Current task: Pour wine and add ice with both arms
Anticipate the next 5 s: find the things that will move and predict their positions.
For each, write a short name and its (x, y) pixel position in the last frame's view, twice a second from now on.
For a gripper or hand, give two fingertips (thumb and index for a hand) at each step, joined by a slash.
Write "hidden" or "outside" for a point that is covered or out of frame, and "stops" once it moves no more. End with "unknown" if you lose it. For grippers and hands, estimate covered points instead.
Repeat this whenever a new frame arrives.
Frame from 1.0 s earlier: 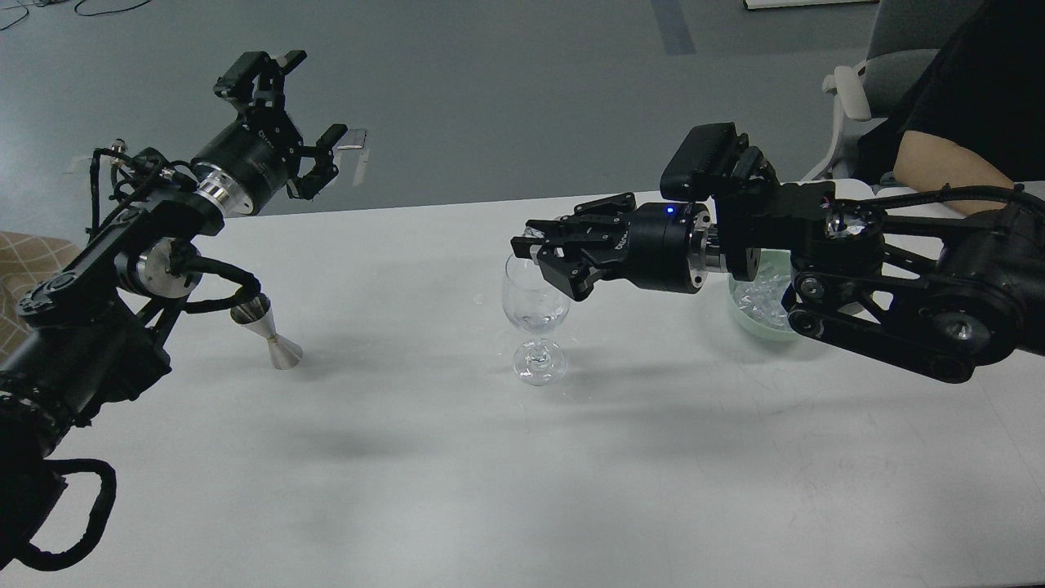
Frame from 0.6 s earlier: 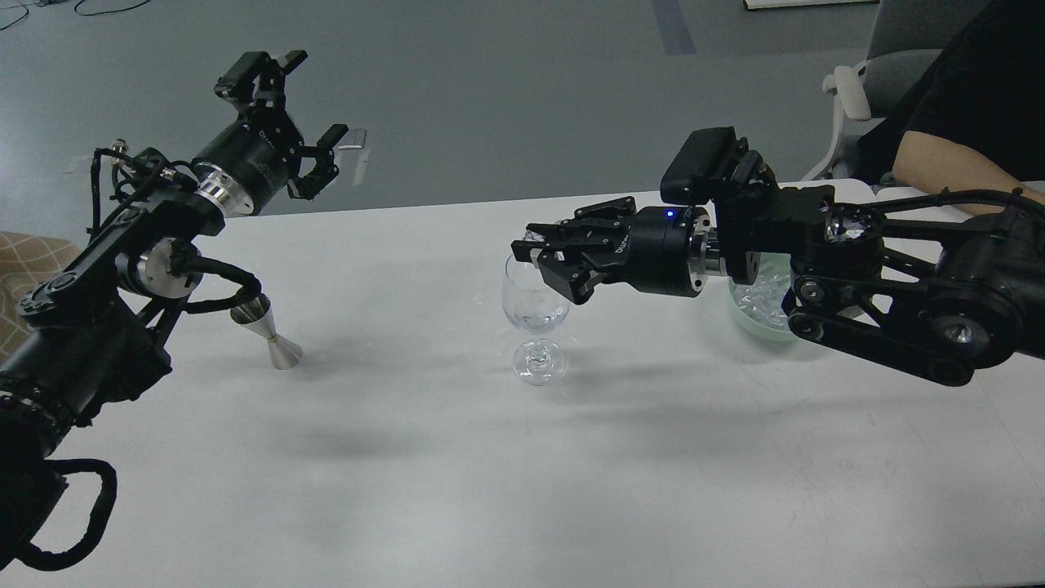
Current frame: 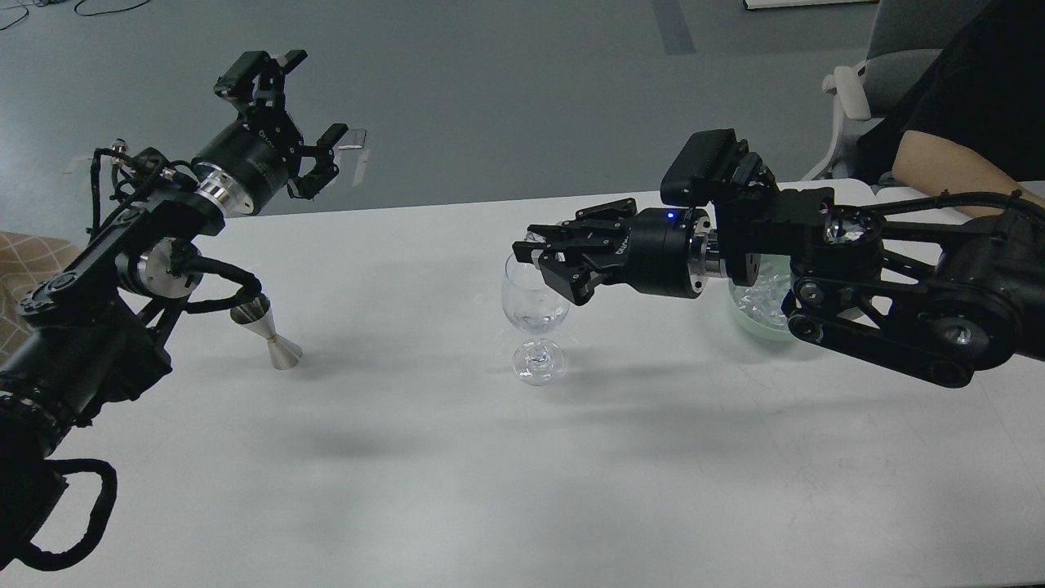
clear ice cube: (536, 240) (534, 238) (533, 235) (542, 239) (543, 244) (536, 309) stops
left robot hand: (343, 127)/(302, 54) (343, 127)/(302, 53) (343, 126)/(302, 52) (343, 126)/(302, 52) (343, 126)/(302, 52) (343, 124)/(302, 51) (335, 116)/(291, 41) (324, 92)/(268, 18) (310, 96)/(254, 22) (304, 83)/(243, 11) (287, 70)/(220, 0)
right robot hand: (518, 250)/(531, 230) (516, 247)/(530, 228) (515, 245)/(530, 226) (524, 248)/(539, 229) (524, 252)/(541, 230) (514, 258)/(550, 217) (540, 83)/(594, 76) outside outside (712, 36)/(715, 11) (710, 34)/(714, 10)
robot's left gripper: (300, 54)/(340, 121) (300, 53)/(339, 121) (299, 53)/(339, 120) (298, 53)/(338, 120) (299, 53)/(339, 120) (299, 52)/(339, 119) (287, 42)/(331, 110) (264, 19)/(318, 87) (252, 25)/(306, 91) (246, 16)/(304, 83) (201, 0)/(267, 67)
robot's right gripper: (515, 266)/(540, 238) (514, 274)/(554, 227) (515, 260)/(538, 234) (534, 251)/(534, 251) (524, 263)/(544, 240) (516, 270)/(557, 224) (540, 89)/(590, 87) outside outside outside outside

